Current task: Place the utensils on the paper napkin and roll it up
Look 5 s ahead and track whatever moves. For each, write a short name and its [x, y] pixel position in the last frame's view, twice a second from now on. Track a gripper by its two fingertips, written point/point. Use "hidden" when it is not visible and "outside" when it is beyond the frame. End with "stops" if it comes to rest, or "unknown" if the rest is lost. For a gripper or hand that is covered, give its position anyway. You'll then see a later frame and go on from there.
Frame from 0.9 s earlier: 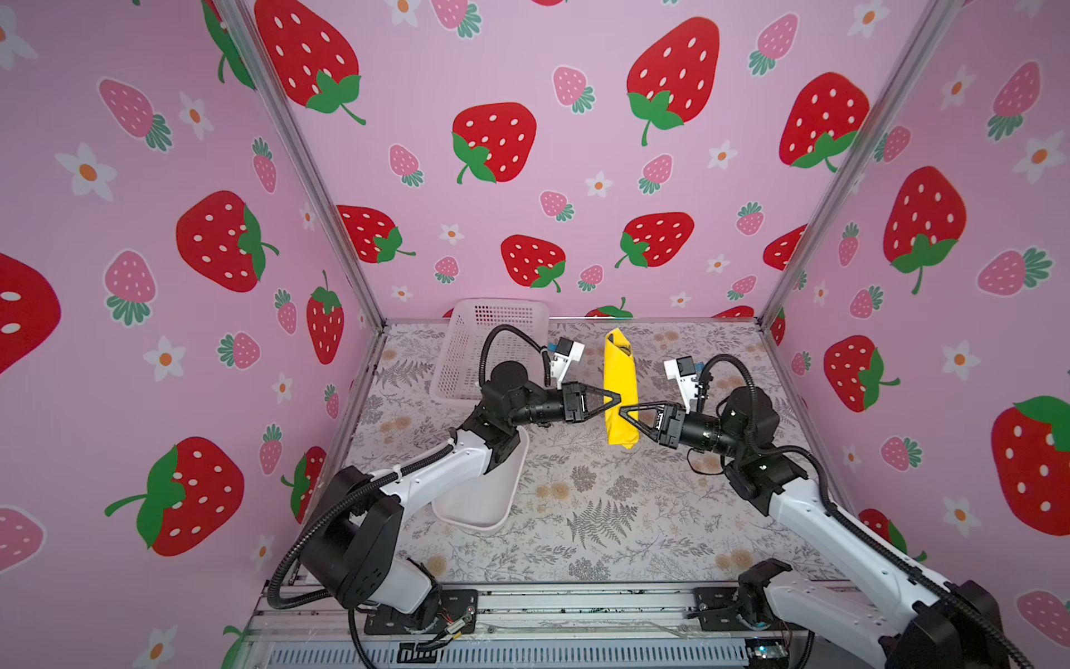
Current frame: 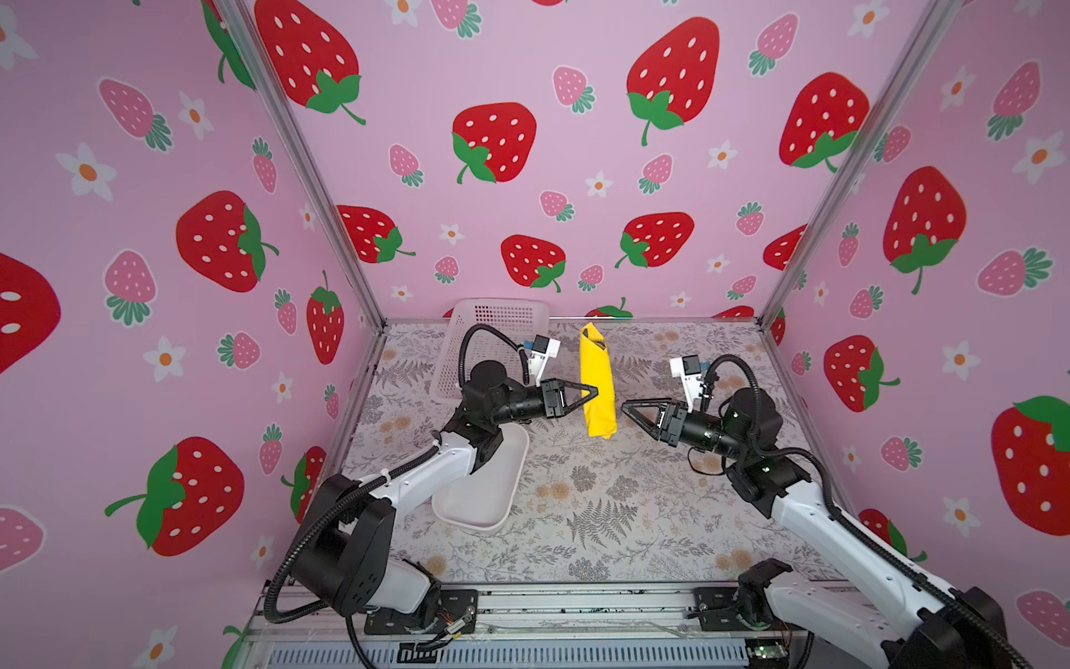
yellow napkin roll with utensils: [597, 381] [578, 375] [558, 368] [531, 352] [519, 353] [519, 357] [520, 361] [523, 365] stops
robot's left gripper: [595, 391]/[596, 391] [578, 384]/[579, 384] [558, 377]/[558, 376] [528, 356]/[529, 355] [518, 358]/[519, 357] [518, 358]/[518, 357] [519, 364]/[520, 363] [521, 366]/[522, 365] stops
robot's right gripper: [622, 411]/[625, 409] [623, 411]/[627, 409] [616, 409]/[623, 408] [604, 406]/[612, 406] [594, 398]/[604, 398] [585, 392]/[596, 393] stops

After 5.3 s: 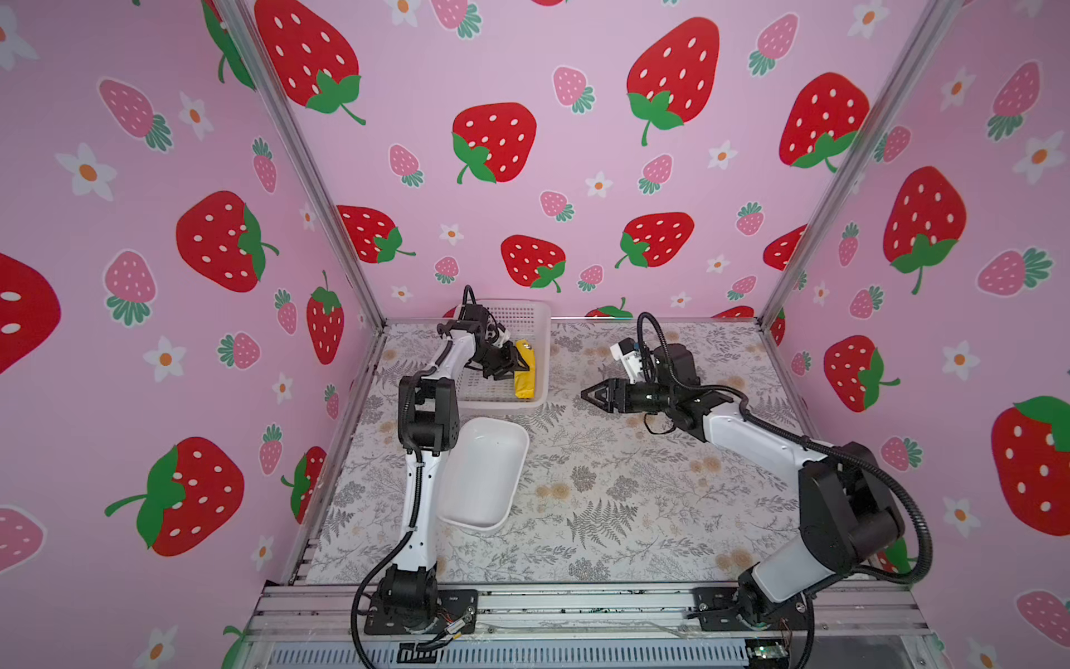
robot's left gripper: [520, 375]/[530, 369] [514, 376]/[525, 372] [520, 376]/[524, 375] [519, 375]/[527, 372] [500, 350]/[512, 347] [445, 398]/[475, 393] [392, 437]/[434, 419] [397, 434]/[439, 423] [418, 419]/[456, 413] stops
robot's right gripper: [583, 394]/[595, 395] [583, 395]/[595, 396] [583, 396]/[595, 397] [585, 395]/[598, 396] [620, 389]/[641, 389] [700, 406]/[739, 414] [721, 433]/[761, 442] [707, 415]/[743, 417] [705, 401]/[747, 405] stops

